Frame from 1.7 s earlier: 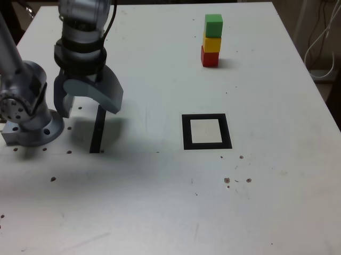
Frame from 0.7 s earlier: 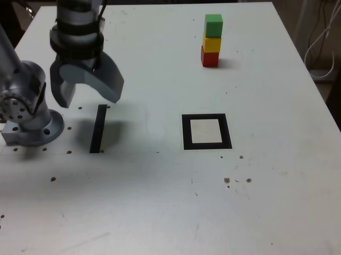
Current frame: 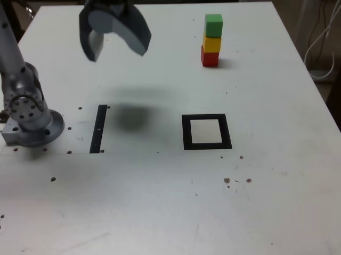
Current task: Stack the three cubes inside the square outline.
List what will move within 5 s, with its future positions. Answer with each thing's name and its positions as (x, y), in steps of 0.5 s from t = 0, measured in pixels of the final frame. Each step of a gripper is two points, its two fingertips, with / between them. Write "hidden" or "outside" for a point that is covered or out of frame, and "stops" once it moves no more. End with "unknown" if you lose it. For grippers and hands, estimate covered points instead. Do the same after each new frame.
green cube: (213, 26) (213, 26) (213, 26) (213, 26) (214, 44) (217, 73) (221, 78) stops
yellow cube: (212, 41) (212, 41) (212, 41) (212, 41) (212, 41) (212, 41) (212, 41) (219, 47) (232, 57) stops
red cube: (210, 56) (210, 56) (210, 56) (210, 56) (210, 56) (210, 56) (210, 56) (207, 57) (200, 57) stops
gripper: (145, 66)/(98, 55) (169, 32)/(127, 22) (202, 23)/(165, 13) (218, 22)/(183, 13) (224, 38)/(190, 25) (227, 37)/(192, 22) (260, 27)/(222, 17) (269, 37)/(231, 29) (271, 40)/(233, 31) (239, 41)/(202, 30) (212, 50)/(176, 39)

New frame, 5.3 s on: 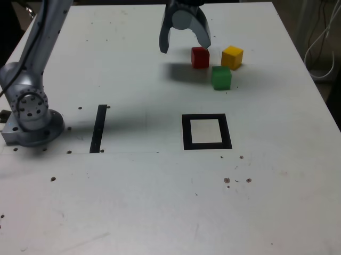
red cube: (200, 57) (200, 57) (200, 57) (199, 57) (197, 55) (196, 57) (198, 74) (197, 102) (201, 118) (200, 126) (202, 129)
gripper: (204, 59)/(168, 49) (213, 62)/(178, 54) (212, 66)/(182, 60) (209, 67)/(189, 64) (202, 66)/(192, 65) (197, 54)/(190, 53) (197, 81)/(190, 80) (196, 109)/(188, 107) (200, 127)/(191, 125) (217, 140)/(191, 133) (230, 134)/(185, 121)

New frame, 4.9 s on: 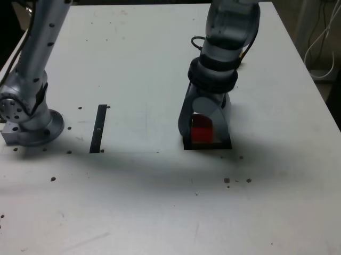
yellow cube: (232, 57) (232, 57) (232, 57) (232, 57) (232, 57) (232, 59) (232, 59) (228, 57) (216, 59) (204, 63) (194, 69)
gripper: (232, 143)/(190, 130) (241, 91)/(194, 82) (247, 38)/(205, 27) (243, 41)/(209, 25) (248, 62)/(218, 44) (247, 75)/(220, 57) (240, 72)/(224, 61) (233, 64)/(224, 58) (227, 55)/(226, 54) (195, 45)/(193, 44) (190, 77)/(188, 77)

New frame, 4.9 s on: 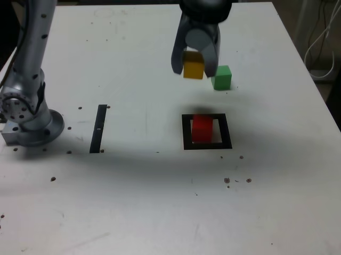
yellow cube: (194, 65) (195, 86) (196, 107) (197, 112) (199, 113) (204, 112) stops
gripper: (188, 70)/(186, 69) (190, 96)/(188, 96) (191, 112)/(188, 111) (196, 119)/(190, 118) (222, 126)/(192, 118) (239, 128)/(192, 115) (233, 117)/(187, 104) (226, 81)/(183, 71) (226, 81)/(189, 72) (238, 88)/(204, 79) (235, 89)/(211, 84)

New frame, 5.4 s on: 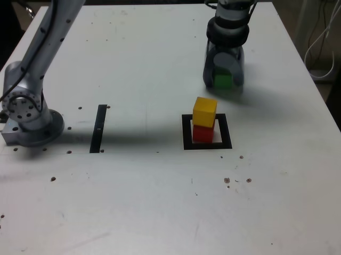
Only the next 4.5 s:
green cube: (223, 78) (218, 72) (211, 62) (205, 74) (204, 86) (203, 91) (202, 95) (205, 95) stops
gripper: (234, 86)/(216, 83) (220, 77)/(213, 76) (217, 59)/(210, 57) (212, 85)/(204, 82) (207, 97)/(198, 94) (218, 104)/(196, 96) (221, 109)/(194, 99) (241, 111)/(194, 95) (233, 89)/(182, 75) (161, 81)/(110, 66)

